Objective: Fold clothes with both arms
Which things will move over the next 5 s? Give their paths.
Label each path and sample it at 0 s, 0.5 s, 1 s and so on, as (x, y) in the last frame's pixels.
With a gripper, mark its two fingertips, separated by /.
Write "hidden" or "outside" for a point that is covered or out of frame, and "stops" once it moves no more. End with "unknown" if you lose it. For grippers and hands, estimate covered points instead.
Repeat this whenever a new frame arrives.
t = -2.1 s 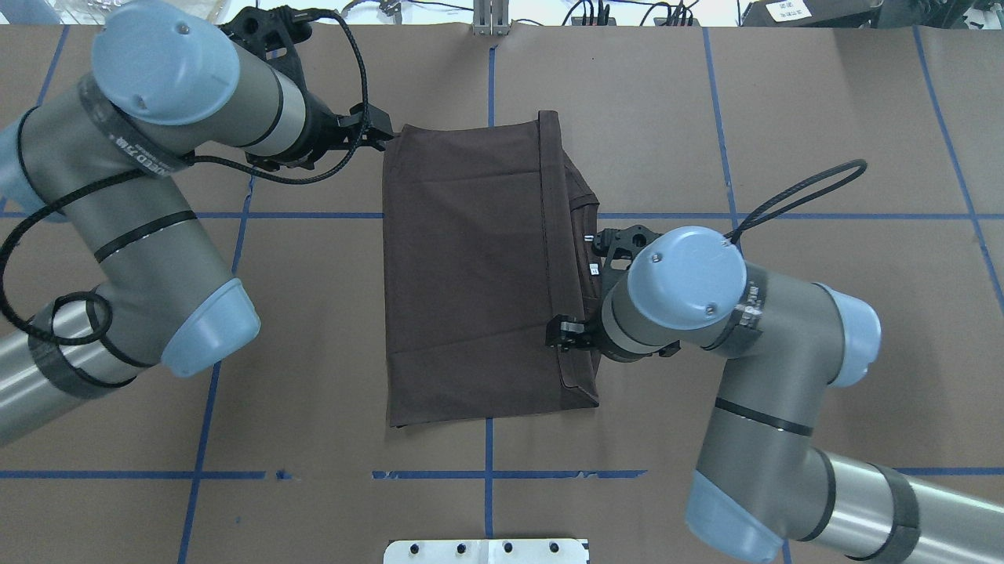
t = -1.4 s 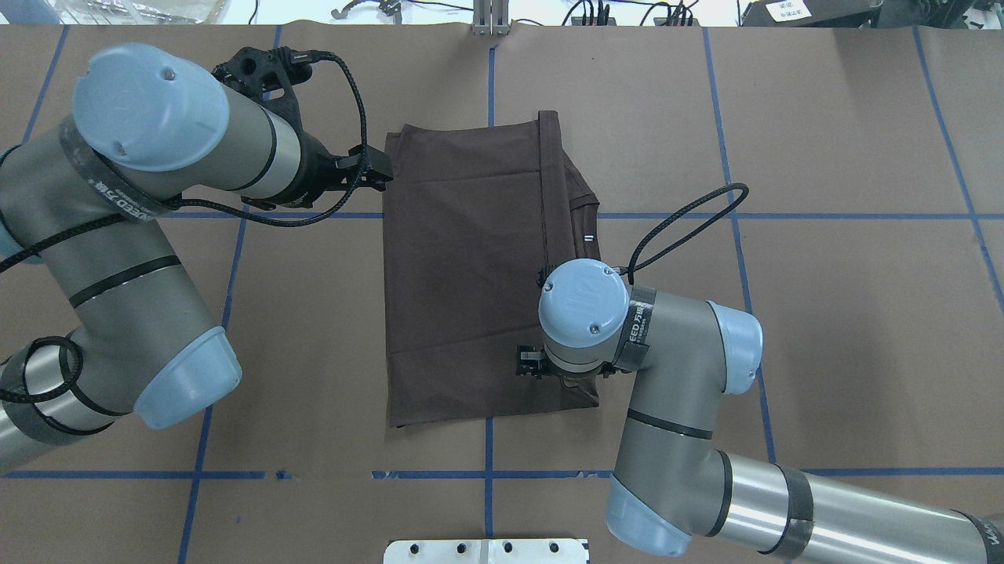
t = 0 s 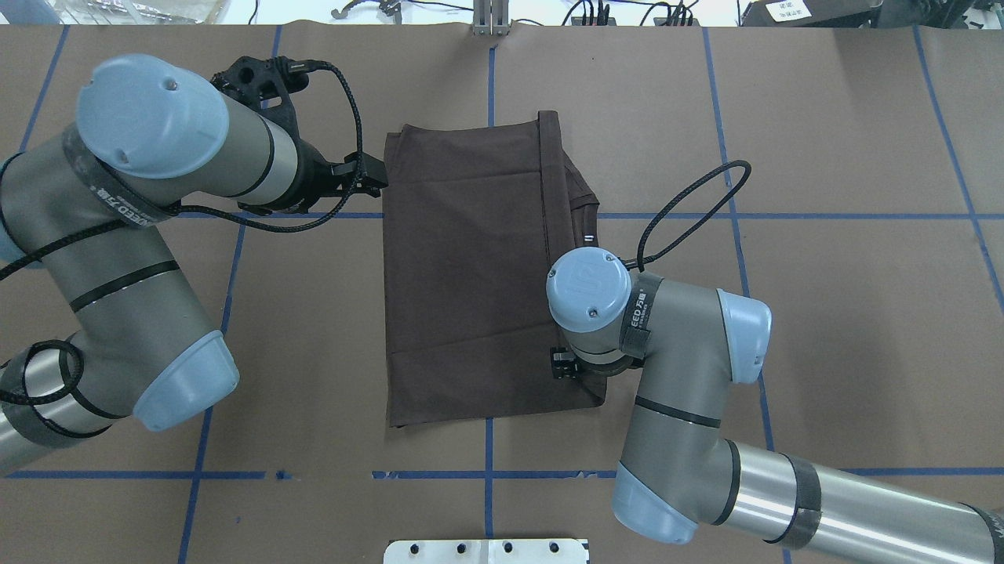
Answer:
robot's right gripper: (582, 376)/(642, 368) (611, 368)/(671, 360) (587, 354)/(648, 342) (560, 358)/(619, 343) (560, 375)/(617, 357) (565, 375)/(622, 357) (576, 371)/(633, 354) (578, 372)/(634, 355) (569, 372)/(626, 354) stops

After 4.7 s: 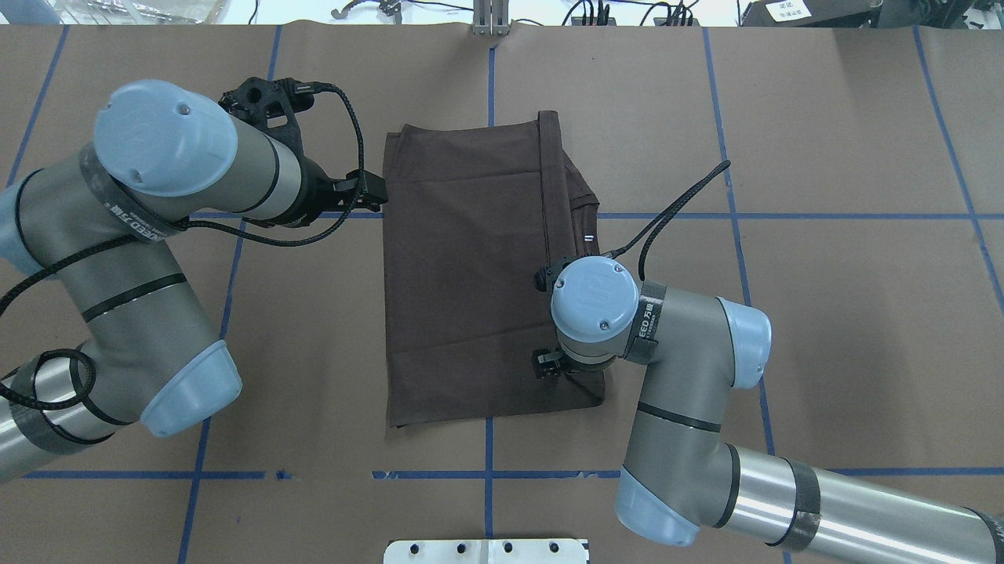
robot's right gripper: (560, 369)/(616, 352) (566, 371)/(622, 354) (570, 372)/(626, 356) (584, 363)/(641, 349) (584, 352)/(642, 338) (548, 339)/(606, 324) (551, 359)/(602, 342) (556, 362)/(594, 349) (567, 365)/(584, 359) (571, 369)/(586, 364) (588, 368)/(588, 368)

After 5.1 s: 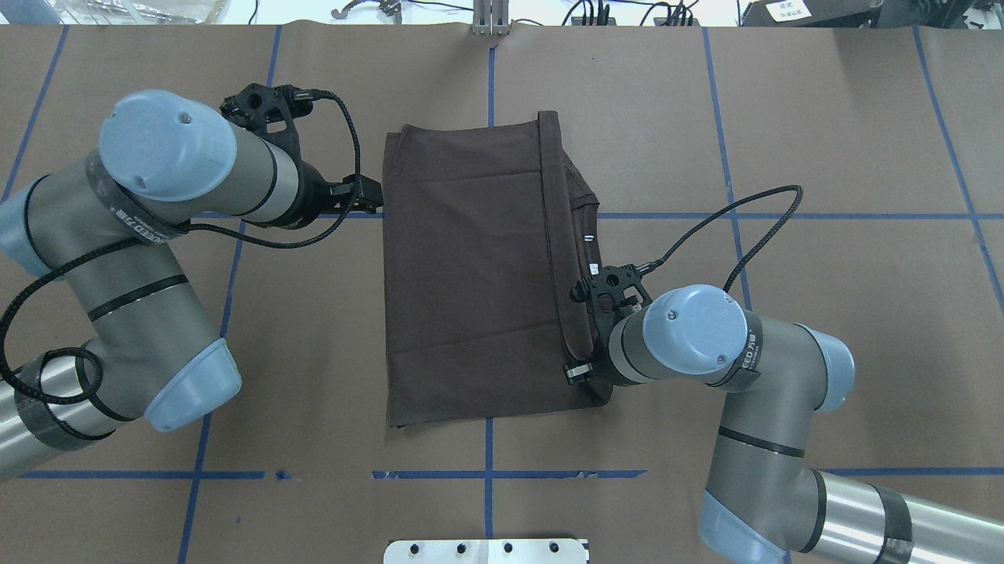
robot's left gripper: (308, 217)/(371, 206) (307, 218)/(370, 207) (308, 218)/(371, 207) (312, 217)/(374, 206) (343, 268)/(400, 248) (386, 367)/(439, 336) (392, 428)/(442, 392) (391, 438)/(437, 404) (412, 435)/(424, 426) (419, 431)/(421, 430) (416, 417)/(418, 416)
robot's right gripper: (591, 367)/(591, 367) (621, 366)/(621, 366) (636, 371)/(644, 369) (620, 350)/(666, 344) (620, 312)/(681, 308) (626, 301)/(688, 300) (627, 298)/(689, 298) (628, 296)/(690, 297) (629, 294)/(691, 296) (625, 304)/(687, 311) (602, 346)/(661, 368)

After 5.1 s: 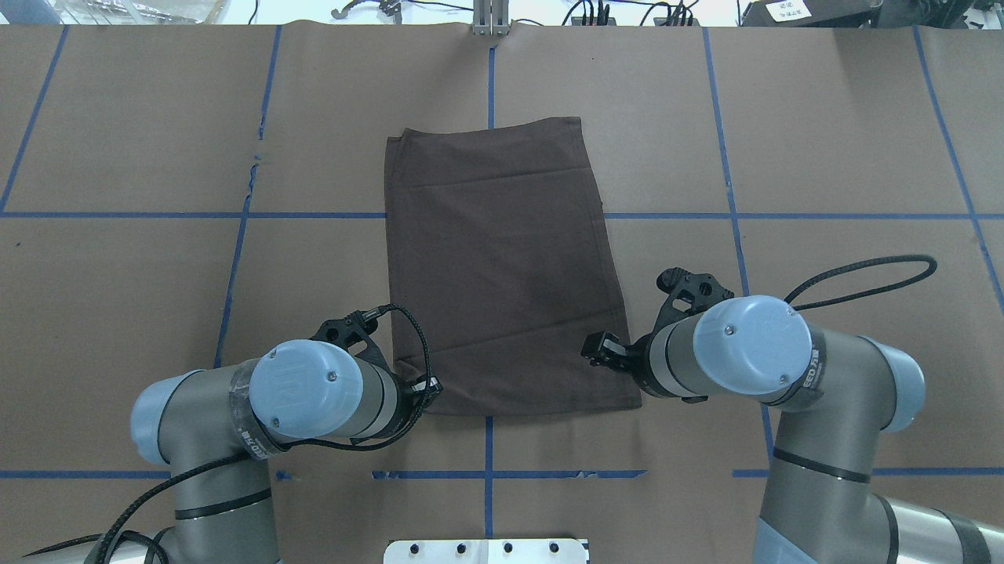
dark brown shirt: (505, 274) (505, 273) (505, 273) (505, 273) (505, 273) (505, 273) (504, 273) (503, 273) (500, 283) (496, 304) (493, 301)
robot's left gripper: (414, 412)/(415, 411) (410, 409)/(412, 408) (411, 406)/(412, 405) (410, 407)/(411, 406) (410, 408)/(411, 407) (410, 409)/(412, 408) (410, 408)/(412, 407) (411, 407)/(412, 407) (412, 407)/(414, 406) (407, 437)/(409, 436) (396, 480)/(398, 479)
robot's right gripper: (597, 358)/(655, 383) (583, 372)/(636, 399) (583, 370)/(635, 397) (581, 370)/(634, 397) (581, 370)/(634, 398) (583, 371)/(636, 398) (592, 377)/(623, 394) (597, 377)/(603, 380) (587, 370)/(588, 371) (581, 400)/(583, 401) (582, 429)/(583, 430)

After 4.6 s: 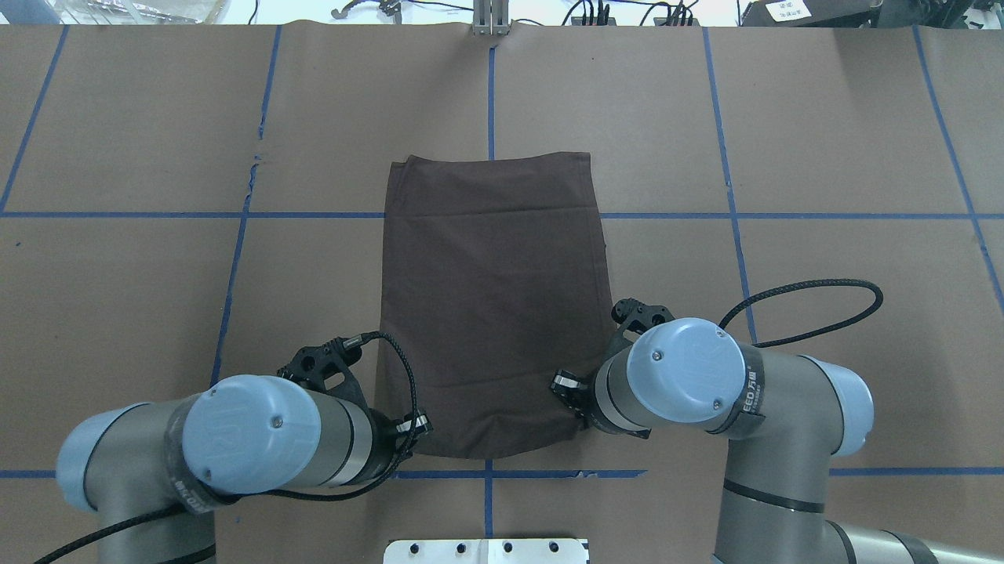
dark brown shirt: (496, 307) (493, 300) (491, 289) (492, 267) (493, 248) stops
robot's left gripper: (405, 447)/(407, 446) (396, 480)/(398, 479) (390, 358)/(392, 357) (393, 213)/(395, 212) (346, 162)/(376, 147) (314, 154)/(365, 136) (178, 140)/(234, 139) outside outside outside outside
robot's right gripper: (582, 409)/(583, 410) (582, 423)/(584, 424) (580, 316)/(581, 317) (568, 220)/(570, 221) (567, 153)/(593, 171) (586, 117)/(633, 146) (730, 117)/(790, 124) (952, 169)/outside outside outside outside

